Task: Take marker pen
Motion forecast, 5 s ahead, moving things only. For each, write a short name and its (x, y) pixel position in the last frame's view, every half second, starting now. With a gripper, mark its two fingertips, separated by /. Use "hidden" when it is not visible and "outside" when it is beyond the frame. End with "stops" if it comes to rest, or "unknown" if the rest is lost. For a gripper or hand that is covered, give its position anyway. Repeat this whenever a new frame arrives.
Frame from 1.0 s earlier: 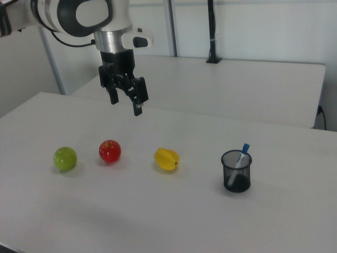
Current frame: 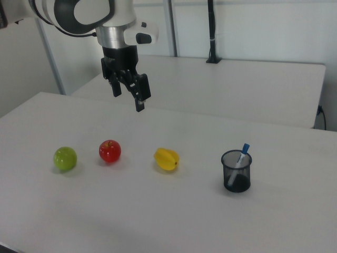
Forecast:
blue and white marker pen: (239, 165) (239, 165) (239, 165) (239, 165) (239, 165) (239, 165) (239, 165) (239, 165) (240, 163) (241, 160) (220, 145)
gripper: (140, 110)/(120, 97) (195, 116)/(176, 102) (236, 131)/(217, 114) (252, 147)/(234, 130) (256, 153)/(240, 139) (257, 152)/(245, 143) (256, 150)/(247, 143) (255, 150)/(248, 146) (254, 149)/(250, 147) (255, 144)/(251, 141) (253, 111)/(249, 108)

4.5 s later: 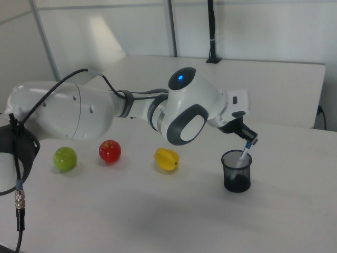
blue and white marker pen: (241, 160) (218, 143) (196, 127) (168, 128) (134, 151) (130, 157) (133, 159) (136, 161) stops
gripper: (255, 142)/(251, 139) (252, 107)/(248, 105) (226, 89)/(221, 87) (179, 111)/(175, 109) (147, 136)/(143, 135) (137, 157)/(133, 156) (144, 149)/(140, 148) (153, 148)/(147, 146) (159, 137)/(142, 132) (145, 118)/(127, 111) (131, 124)/(112, 116)

